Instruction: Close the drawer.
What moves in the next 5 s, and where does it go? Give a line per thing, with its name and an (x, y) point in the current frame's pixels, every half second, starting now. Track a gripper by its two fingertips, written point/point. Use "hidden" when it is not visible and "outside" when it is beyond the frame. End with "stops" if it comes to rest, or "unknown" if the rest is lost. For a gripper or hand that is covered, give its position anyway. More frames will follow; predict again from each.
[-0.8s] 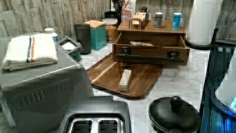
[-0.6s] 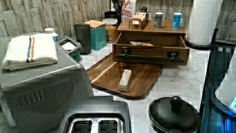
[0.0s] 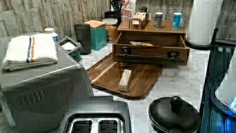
wooden drawer with black handle: (151, 49) (151, 49) (151, 49) (151, 49) (151, 49) (151, 49) (151, 48) (151, 47) (151, 45) (151, 42) (150, 40)
black robot gripper: (118, 17)/(119, 15) (117, 29)/(118, 27) (115, 40)/(117, 38) (117, 53)/(118, 50) (127, 64)/(128, 61) (136, 68)/(137, 66) (142, 66)/(143, 64) (148, 64)/(149, 62) (149, 61)/(150, 59) (149, 57)/(150, 55) (150, 53)/(150, 51)

